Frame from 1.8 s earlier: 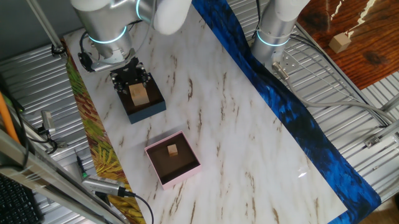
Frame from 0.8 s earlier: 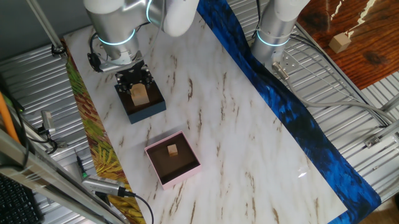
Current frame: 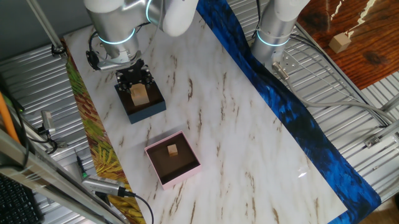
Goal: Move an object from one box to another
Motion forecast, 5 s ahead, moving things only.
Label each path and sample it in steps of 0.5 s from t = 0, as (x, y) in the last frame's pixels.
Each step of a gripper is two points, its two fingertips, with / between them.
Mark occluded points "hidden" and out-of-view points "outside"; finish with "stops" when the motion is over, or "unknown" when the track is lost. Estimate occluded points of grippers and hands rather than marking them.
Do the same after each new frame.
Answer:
small wooden cube: (138, 90) (138, 90) (138, 90) (139, 83) (139, 81) (140, 80) (135, 72) (132, 61) (137, 80) (140, 94) (140, 97)
gripper: (146, 88)/(131, 92) (145, 90)/(132, 93) (143, 91)/(134, 93) (140, 86)/(136, 87) (143, 80)/(138, 81) (142, 80)/(138, 81) (136, 69)/(132, 70) (134, 62)/(130, 63) (138, 79)/(134, 79) (144, 97)/(140, 97) (144, 97)/(139, 97)

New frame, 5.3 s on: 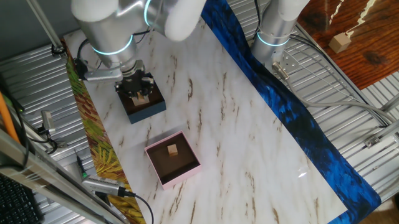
small wooden cube: (140, 97) (147, 112) (156, 128) (163, 139) (172, 150) (182, 160) (186, 161) (189, 159) (188, 161) stops
gripper: (144, 97)/(139, 98) (152, 114)/(147, 115) (165, 137)/(160, 137) (166, 141)/(161, 141) (173, 144)/(168, 144) (185, 160)/(180, 160) (189, 161)/(184, 161) (192, 160)/(188, 160) (193, 162)/(188, 162) (193, 163)/(187, 163) (195, 162)/(184, 163)

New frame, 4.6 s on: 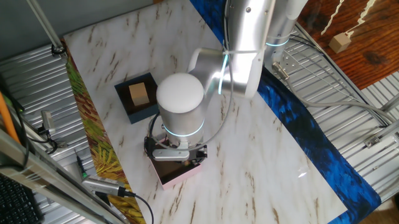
gripper: (193, 163)/(187, 163) (193, 161)/(184, 162) (176, 149)/(176, 149) (168, 141)/(168, 141) (167, 140)/(167, 140) (156, 125)/(156, 125) (151, 114)/(151, 114) (153, 115)/(153, 115) (147, 105)/(147, 105) (139, 90)/(139, 90) (143, 96)/(143, 97)

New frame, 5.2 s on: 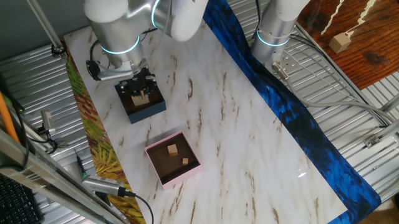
large wooden cube: (139, 94) (139, 94) (139, 94) (139, 94) (139, 94) (139, 94) (139, 94) (139, 94) (138, 94) (137, 93) (137, 86)
gripper: (143, 97)/(143, 97) (146, 96)/(140, 97) (142, 90)/(137, 90) (140, 83)/(126, 87) (139, 86)/(124, 90) (144, 86)/(124, 91) (145, 87)/(125, 92) (146, 89)/(126, 94) (146, 90)/(126, 94) (144, 91)/(129, 94) (143, 85)/(128, 87)

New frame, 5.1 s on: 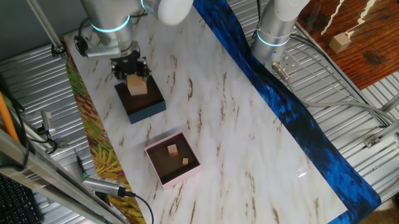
large wooden cube: (137, 84) (137, 78) (137, 78) (136, 78) (136, 78) (137, 83) (143, 99) (148, 113) (150, 119) (156, 133) (162, 146)
gripper: (143, 80)/(128, 82) (143, 75)/(128, 76) (143, 75)/(128, 75) (143, 75)/(127, 75) (143, 74)/(127, 75) (143, 76)/(128, 77) (149, 98)/(133, 98) (155, 112)/(138, 111) (156, 110)/(139, 111) (166, 133)/(149, 135) (172, 147)/(155, 146)

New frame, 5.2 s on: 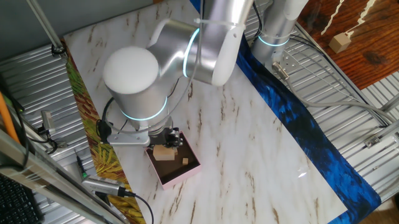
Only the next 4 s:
large wooden cube: (164, 151) (165, 154) (168, 158) (169, 160) stops
gripper: (172, 146)/(155, 147) (173, 147)/(155, 150) (175, 152)/(158, 157) (176, 152)/(160, 157) (175, 155)/(159, 160) (175, 157)/(159, 162) (175, 157)/(160, 162) (176, 152)/(160, 157) (173, 147)/(157, 152)

